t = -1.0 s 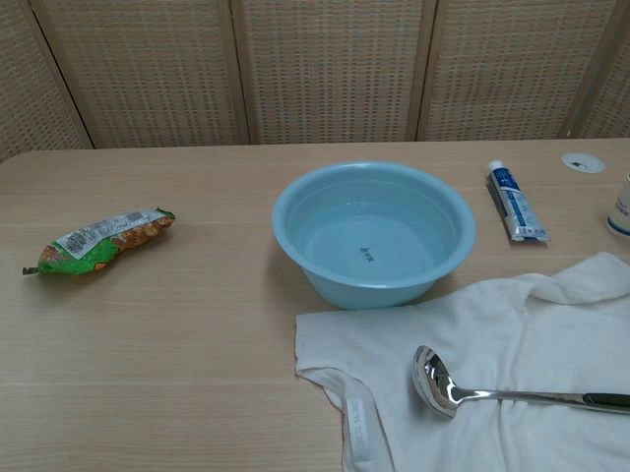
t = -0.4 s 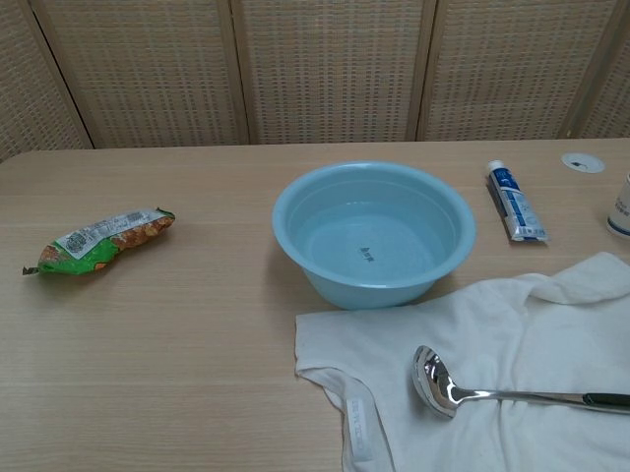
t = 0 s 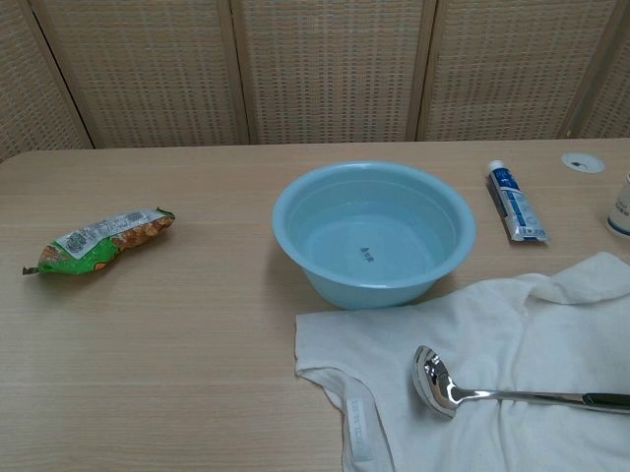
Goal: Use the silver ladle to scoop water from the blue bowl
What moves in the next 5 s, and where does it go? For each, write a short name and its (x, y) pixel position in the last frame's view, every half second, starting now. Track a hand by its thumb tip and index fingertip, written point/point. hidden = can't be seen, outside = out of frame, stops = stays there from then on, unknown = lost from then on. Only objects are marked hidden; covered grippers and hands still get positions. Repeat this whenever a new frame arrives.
silver ladle: (522, 395) (522, 395) (522, 395) (521, 395) (522, 394) (520, 382) (516, 353) (512, 314) (492, 207) (461, 185) (448, 185)
robot hand: outside (625, 412)/(593, 373) (609, 414)/(587, 383) (600, 411)/(579, 382) (594, 408)/(577, 383) (592, 394)/(581, 374) (597, 367)/(585, 347) (605, 316)/(591, 294) (580, 197)/(566, 180) (533, 168)/(519, 155) (509, 158)/(495, 148)

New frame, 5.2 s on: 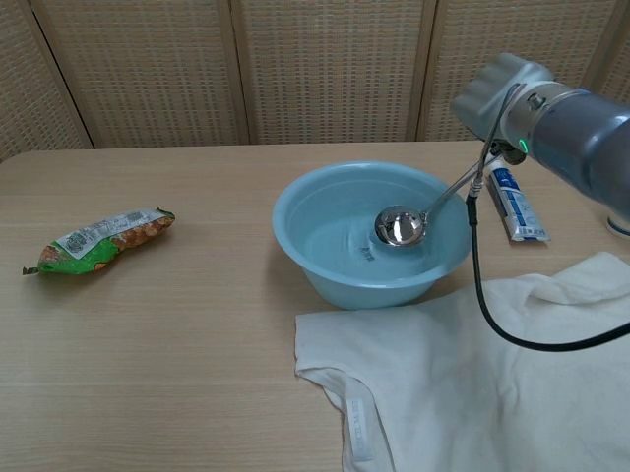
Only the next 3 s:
silver ladle: (448, 192) (448, 205) (433, 232) (427, 227) (442, 188) (459, 158) (474, 141)
robot hand: (506, 159)/(492, 149) (498, 167)/(484, 160) (485, 195)/(471, 186) (489, 196)/(476, 185) (505, 161)/(489, 154) (519, 133)/(504, 124) (533, 114)/(518, 106)

